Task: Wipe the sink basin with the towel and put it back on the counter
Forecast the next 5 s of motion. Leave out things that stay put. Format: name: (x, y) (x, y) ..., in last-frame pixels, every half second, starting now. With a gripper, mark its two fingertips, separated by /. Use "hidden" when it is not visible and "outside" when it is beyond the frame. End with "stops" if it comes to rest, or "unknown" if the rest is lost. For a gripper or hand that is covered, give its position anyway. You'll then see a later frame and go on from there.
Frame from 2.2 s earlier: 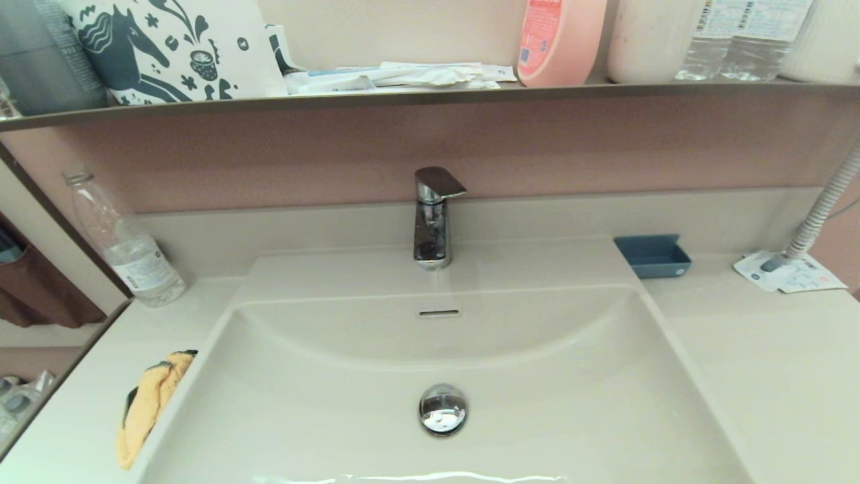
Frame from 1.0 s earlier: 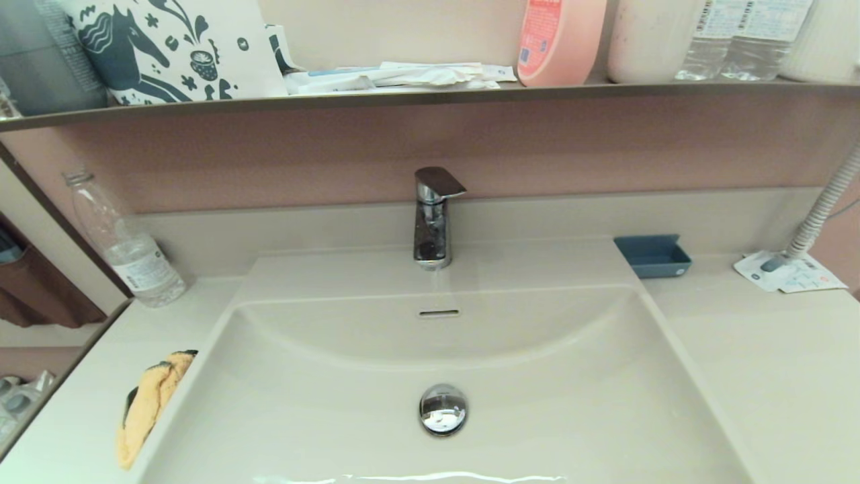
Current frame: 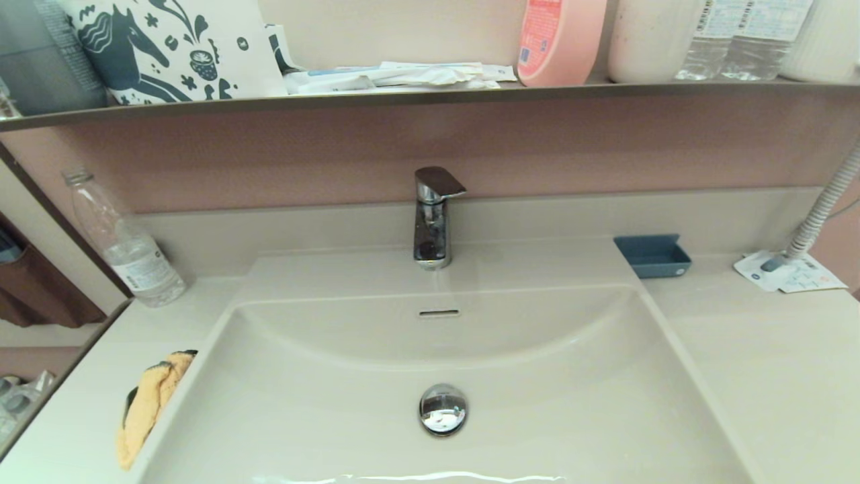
robot's right gripper: outside (689, 218)/(690, 218) (502, 198)/(503, 198) (453, 217)/(454, 216) (435, 179)/(436, 179) (429, 159)/(430, 159) (432, 158)/(433, 158) (428, 202)/(429, 201) (434, 181)/(436, 181) (431, 140)/(433, 139) (424, 124)/(425, 123)

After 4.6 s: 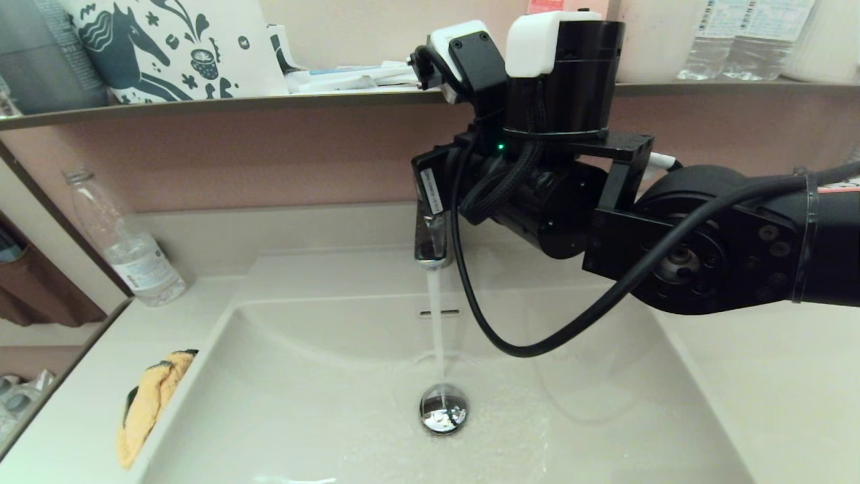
robot's right gripper: (430, 135)/(431, 135) (426, 125)/(427, 125) (434, 148)/(435, 148) (446, 166)/(447, 165) (461, 153)/(462, 153) (473, 159)/(474, 159) (452, 157)/(453, 157) (444, 173)/(445, 173) (442, 170)/(443, 170) (543, 181)/(544, 181) (838, 187)/(840, 187)

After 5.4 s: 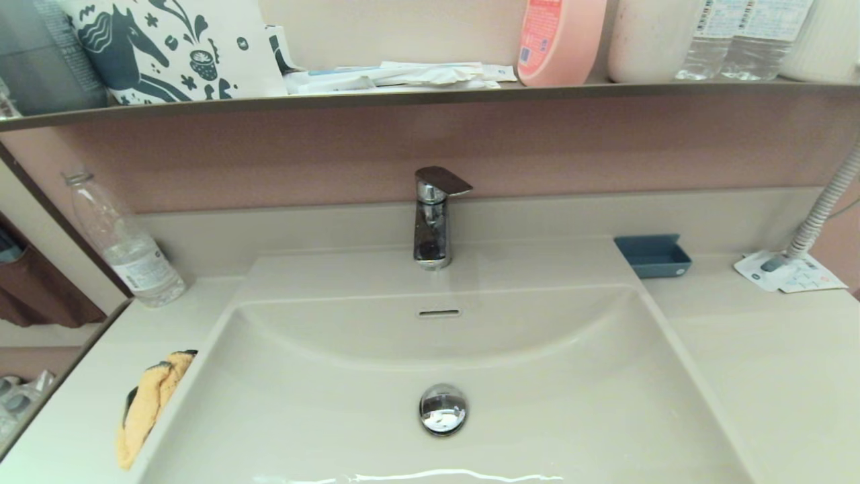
robot's left gripper: outside outside outside outside outside outside outside (7, 480)/(9, 480) (75, 436)/(77, 435) (77, 388)/(134, 377) (90, 404)/(170, 384)

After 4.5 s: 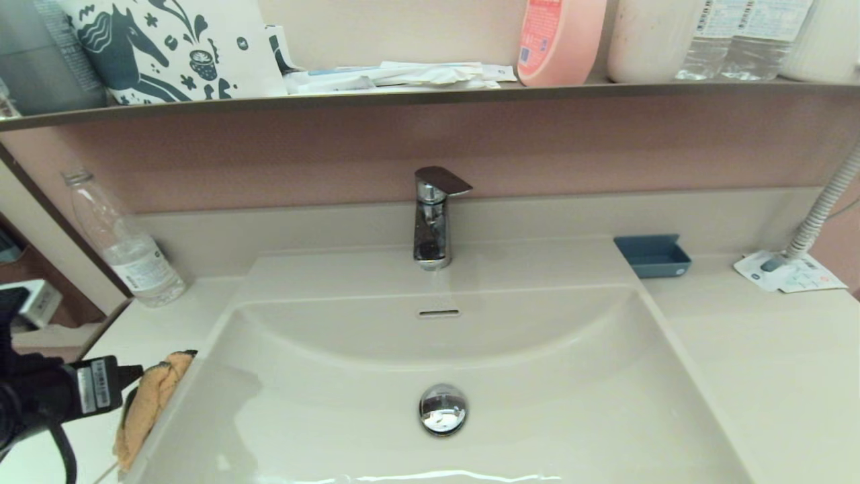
orange and gray towel: (152, 402) (150, 404) (148, 407) (146, 408) (146, 405) (145, 402) (134, 392) (106, 371) (89, 370) (79, 393) (137, 394)
robot's left gripper: (77, 388)/(137, 377) (91, 404)/(171, 383) (66, 401)/(162, 370) (65, 439)/(165, 400) (92, 437)/(185, 399) (120, 433)/(190, 405) (135, 400)/(157, 392) (101, 374)/(124, 365) (82, 376)/(106, 365) (71, 398)/(95, 385) (130, 391)/(151, 379)

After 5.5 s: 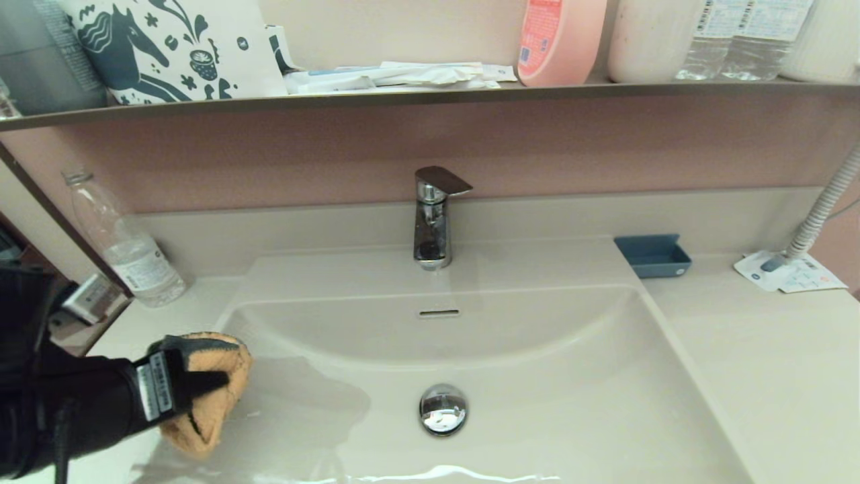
orange and gray towel: (203, 390) (271, 404) (338, 416) (386, 415) (418, 415) hidden hidden (412, 376) (450, 376) (489, 380) hidden
robot's left gripper: (204, 391)/(224, 383) (285, 396)/(303, 391) (326, 413)/(343, 411) (375, 415)/(391, 415) (415, 415)/(431, 416) (459, 406)/(473, 407) (426, 396)/(440, 397) (389, 359)/(402, 358) (436, 367)/(449, 366) (481, 386)/(495, 387) (494, 464)/(510, 467)

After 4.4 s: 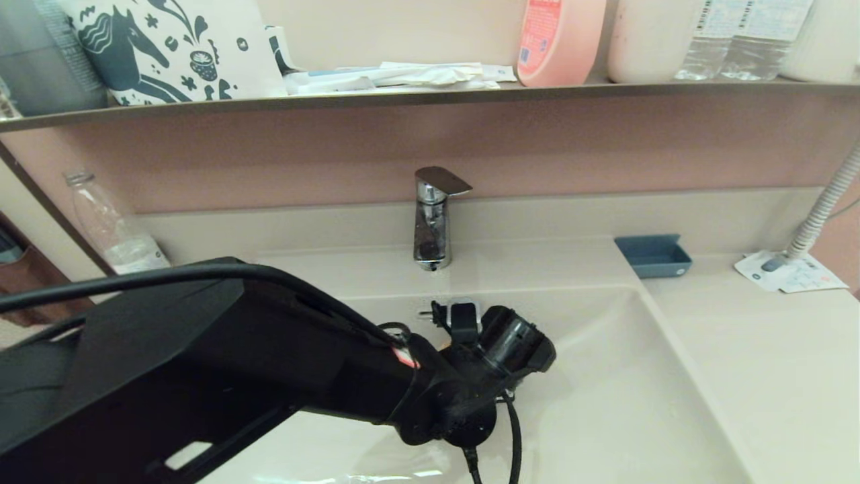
orange and gray towel: (489, 380) hidden hidden hidden hidden (387, 457) (459, 461) hidden hidden (493, 450) hidden
robot's left gripper: (471, 378)/(484, 378) (501, 453)/(517, 455) outside outside (334, 481)/outside outside outside (520, 472)/(537, 478) (516, 413)/(530, 416) (501, 458)/(515, 462) outside

